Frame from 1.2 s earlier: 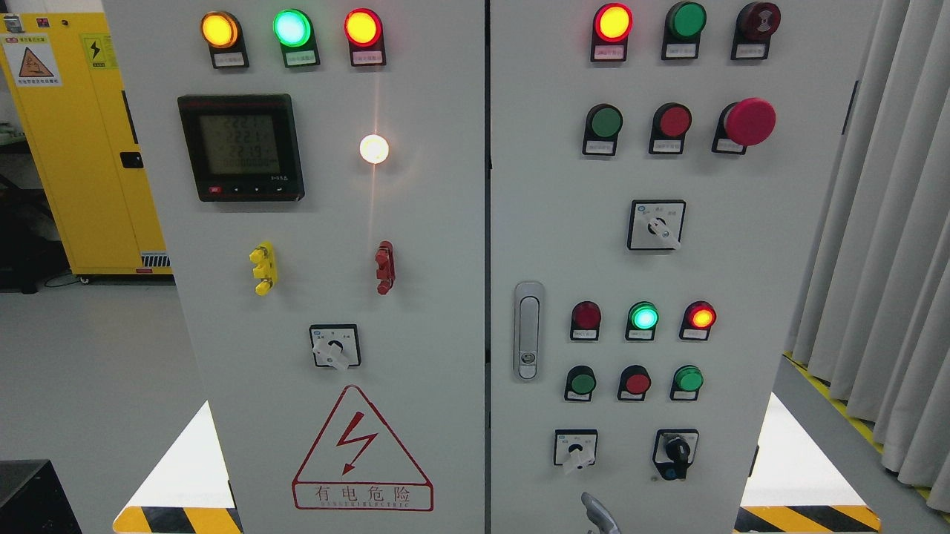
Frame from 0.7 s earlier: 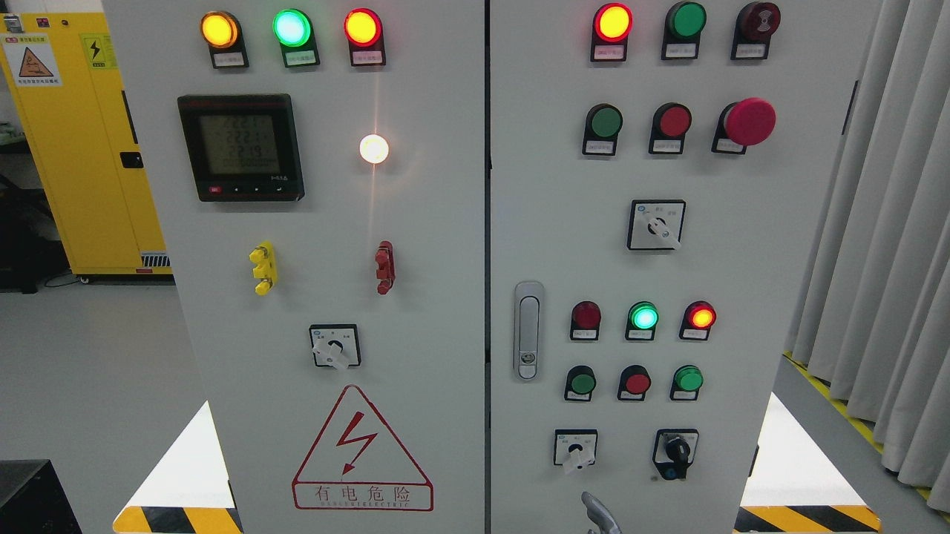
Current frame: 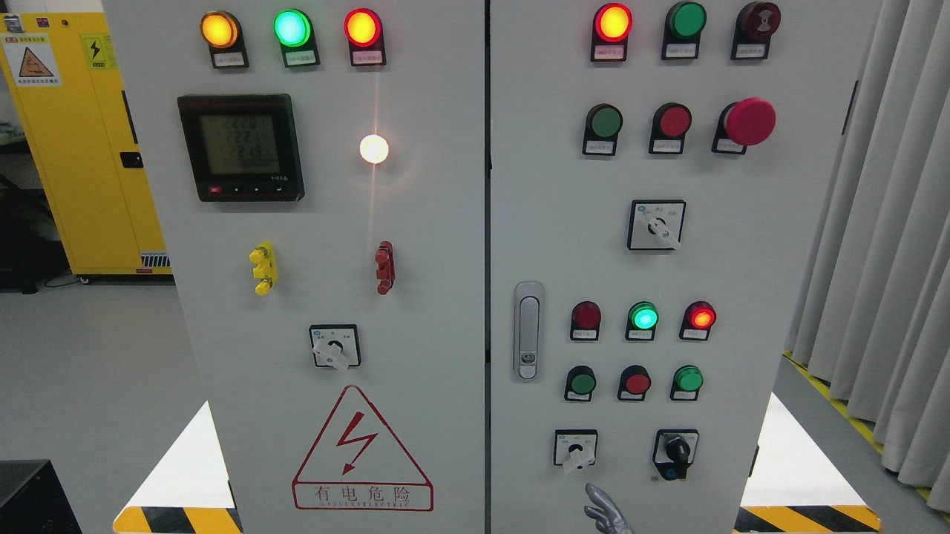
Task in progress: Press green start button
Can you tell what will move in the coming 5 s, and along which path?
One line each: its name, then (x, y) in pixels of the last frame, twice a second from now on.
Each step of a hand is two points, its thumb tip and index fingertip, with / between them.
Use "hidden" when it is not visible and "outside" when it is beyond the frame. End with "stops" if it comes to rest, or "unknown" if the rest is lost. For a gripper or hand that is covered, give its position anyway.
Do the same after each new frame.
grey robot hand: (564, 533)/(588, 487) (554, 531)/(578, 446) (549, 514)/(569, 415) (551, 492)/(566, 396) (562, 481)/(578, 389) (567, 477)/(585, 387) (566, 476)/(585, 386) (567, 478)/(589, 388) (571, 486)/(600, 394) (576, 494)/(611, 399) (582, 504)/(619, 407)

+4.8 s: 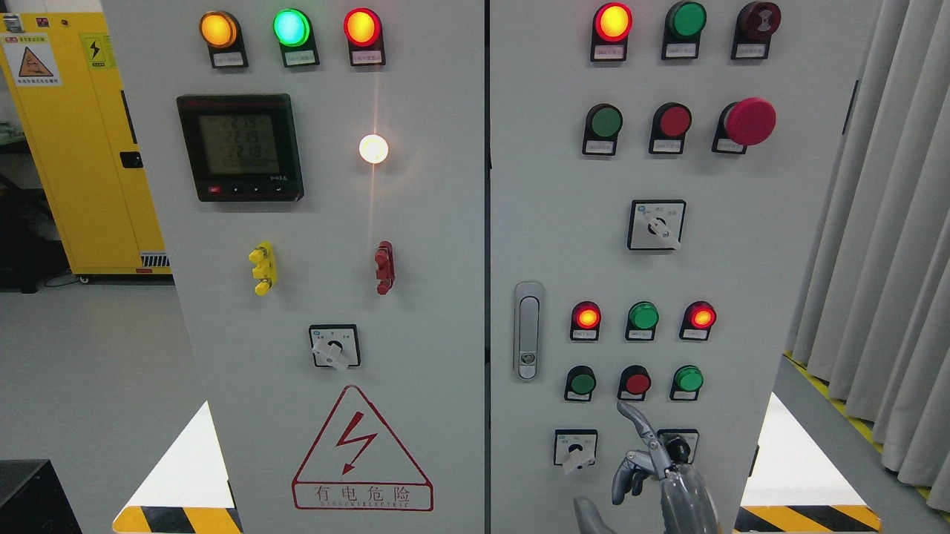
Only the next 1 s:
grey robot hand: (579, 500)/(619, 403) (588, 514)/(619, 414) (597, 528)/(619, 424)

